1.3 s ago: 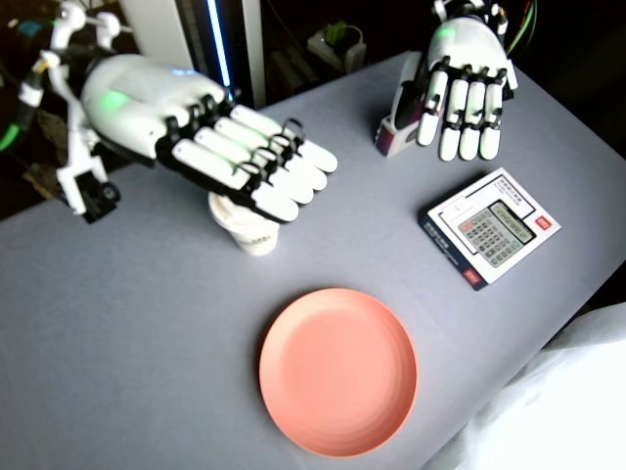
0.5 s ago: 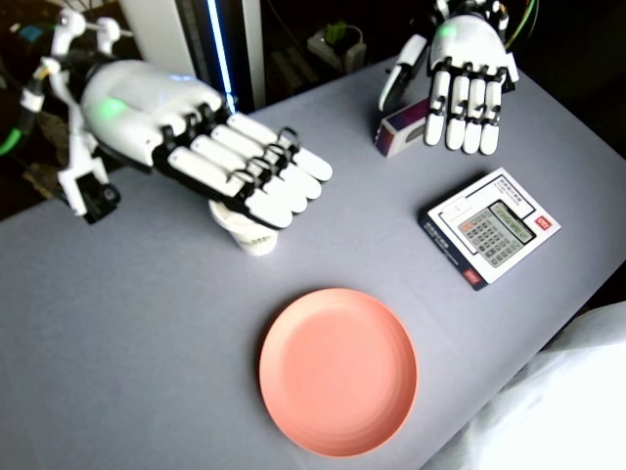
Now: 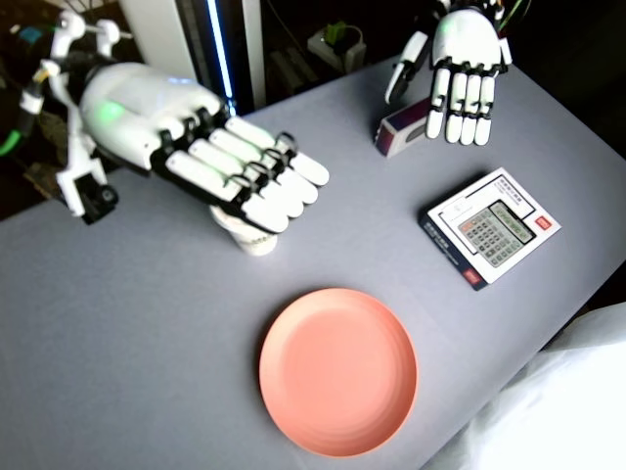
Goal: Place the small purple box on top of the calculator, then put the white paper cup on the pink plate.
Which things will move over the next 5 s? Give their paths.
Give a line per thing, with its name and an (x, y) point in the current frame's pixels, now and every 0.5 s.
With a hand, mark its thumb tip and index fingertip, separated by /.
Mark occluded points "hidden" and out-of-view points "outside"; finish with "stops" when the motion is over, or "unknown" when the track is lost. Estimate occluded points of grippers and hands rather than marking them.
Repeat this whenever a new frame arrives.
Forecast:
small purple box: (409, 125) (407, 124) (406, 123) (405, 121) (423, 119) (453, 145) (476, 172) (491, 188) (489, 199) (495, 207) (495, 207)
left robot hand: (260, 165)/(324, 178) (259, 168)/(322, 182) (257, 171)/(320, 185) (256, 173)/(319, 188) (256, 173)/(319, 188) (256, 174)/(318, 190) (254, 177)/(316, 193) stops
right robot hand: (389, 100)/(432, 135) (395, 101)/(425, 140) (400, 101)/(417, 146) (405, 102)/(411, 148) (421, 102)/(434, 146) (445, 128)/(470, 168) (463, 158)/(492, 195) (476, 176)/(509, 214) (481, 175)/(536, 223) (469, 164)/(561, 200) (468, 150)/(549, 172)

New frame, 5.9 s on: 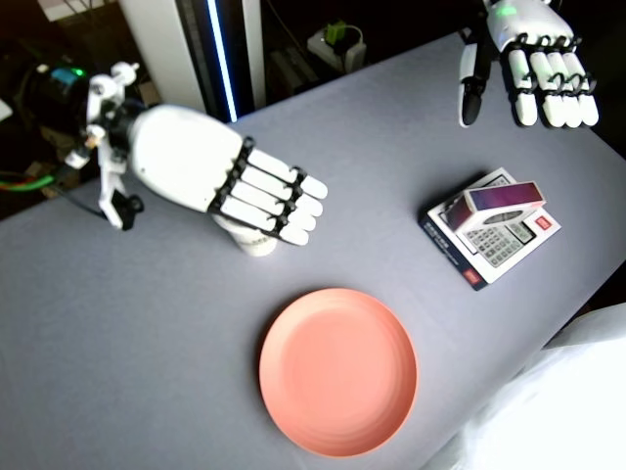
white paper cup: (246, 216) (246, 216) (245, 218) (245, 219) hidden hidden hidden hidden hidden (323, 335) (321, 335)
left robot hand: (259, 176)/(323, 193) (254, 182)/(316, 206) (247, 187)/(301, 210) (248, 198)/(296, 219) (284, 234)/(342, 260) (321, 269)/(388, 302) (339, 294)/(412, 338) (332, 302)/(403, 365) (332, 292)/(407, 364) (335, 278)/(415, 355) (355, 238)/(430, 323)
right robot hand: (466, 123)/(527, 122) (469, 125)/(535, 123) (470, 126)/(536, 125) (471, 127)/(535, 127) (471, 129)/(531, 131) (470, 132)/(527, 135) (469, 134)/(524, 138) stops

